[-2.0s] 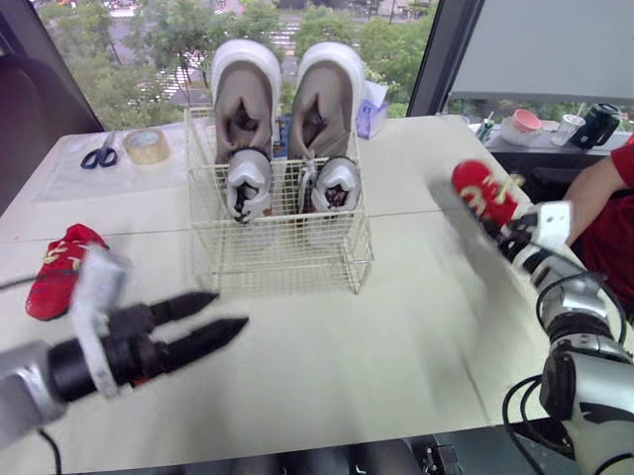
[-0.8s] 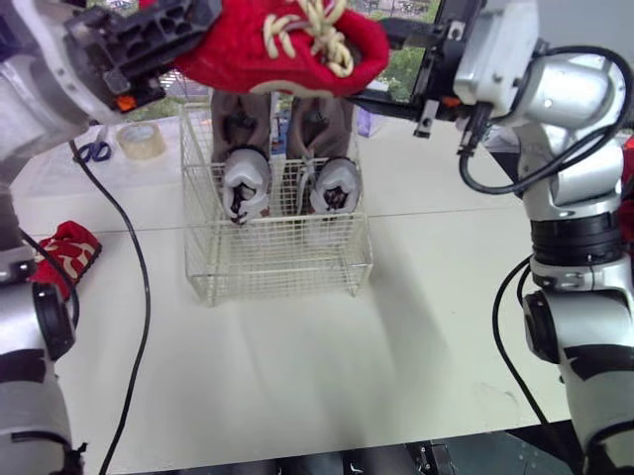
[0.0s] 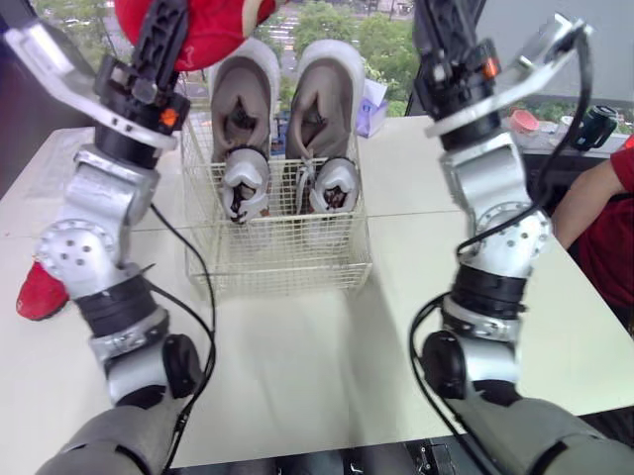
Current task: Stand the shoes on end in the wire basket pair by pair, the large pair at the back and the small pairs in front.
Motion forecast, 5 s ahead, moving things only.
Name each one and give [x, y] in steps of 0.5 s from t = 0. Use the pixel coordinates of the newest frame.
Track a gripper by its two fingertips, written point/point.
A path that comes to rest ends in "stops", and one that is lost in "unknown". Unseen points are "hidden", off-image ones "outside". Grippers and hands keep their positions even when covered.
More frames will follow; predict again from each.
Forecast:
small red sneaker: [200, 16] [260, 25] [275, 38] [293, 55] [347, 56] [389, 106] [354, 214] [344, 236] stops
left gripper: [175, 0]/[180, 28] [228, 8]/[227, 47] [233, 22]/[232, 59] [254, 45]/[249, 79] [251, 105]/[245, 129] [206, 180]/[203, 193] [157, 188]/[155, 201] [150, 203]/[146, 215] [44, 226]/[39, 235] [42, 243]/[17, 218] [66, 258]/[16, 192]
right gripper: [428, 0]/[441, 0] [367, 0]/[396, 0] [364, 0]/[376, 0] [367, 12]/[378, 0] [413, 12]/[425, 0] [420, 73]/[427, 60] [331, 200]/[330, 166] [342, 228]/[336, 172] [372, 260]/[352, 201] [381, 262]/[363, 199] [384, 257]/[372, 190]

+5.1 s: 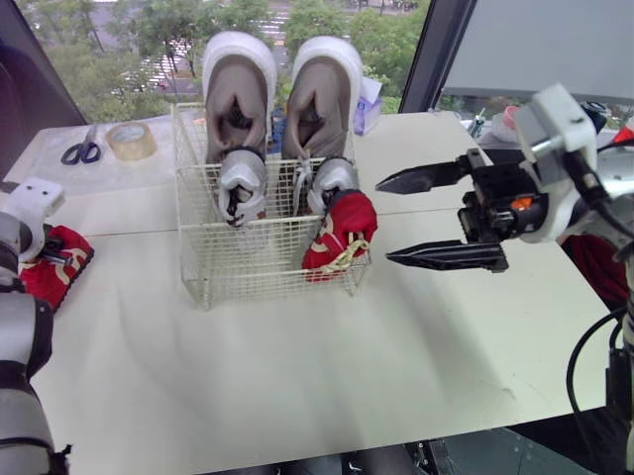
small red sneaker: [52, 273] [66, 247] [70, 248] [80, 250] [76, 254] [64, 256] [58, 258] [56, 260] [21, 171] [84, 155] [174, 163]
left gripper: [71, 261]/[16, 187] [65, 207]/[52, 198] [59, 215]/[48, 207] [89, 231]/[59, 225] [94, 241]/[54, 236] [71, 230]/[46, 224] [63, 224]/[50, 216] [76, 254]/[32, 241] [46, 177]/[6, 164] [114, 165]/[73, 166] [209, 176]/[164, 194]
right gripper: [384, 256]/[374, 188] [391, 222]/[381, 162] [368, 217]/[357, 161] [377, 211]/[378, 156] [380, 202]/[390, 150] [386, 214]/[385, 154] [395, 232]/[382, 161] [389, 229]/[382, 161] [388, 221]/[380, 157] [382, 214]/[371, 160] [374, 206]/[362, 165]

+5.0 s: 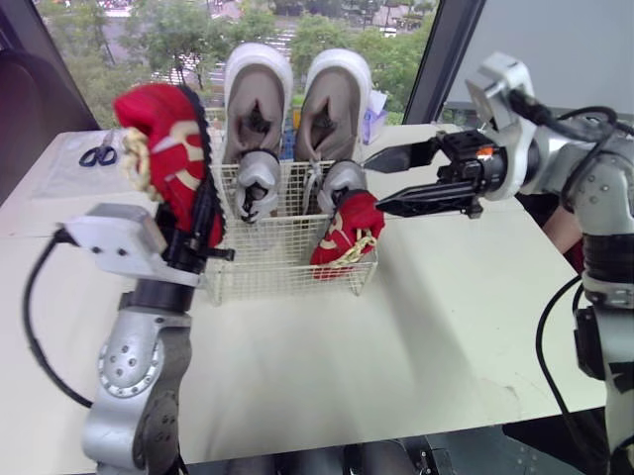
small red sneaker: [174, 163] [218, 210] [222, 202] [240, 204] [247, 215] [251, 228] [255, 238] [255, 237] [254, 237] [243, 238] [233, 240]
left gripper: [209, 176]/[164, 194] [243, 224]/[200, 234] [244, 217]/[202, 228] [259, 218]/[219, 229] [262, 230]/[219, 230] [263, 246]/[215, 232] [264, 257]/[215, 232] [265, 251]/[233, 229] [262, 245]/[242, 227] [245, 242]/[218, 232] [228, 240]/[194, 236]
right gripper: [374, 206]/[362, 165] [379, 237]/[368, 194] [369, 240]/[362, 204] [373, 240]/[364, 204] [370, 238]/[363, 203] [367, 235]/[360, 202] [363, 232]/[359, 201] [361, 231]/[360, 201] [361, 236]/[361, 204] [368, 261]/[365, 222] [375, 286]/[369, 239]

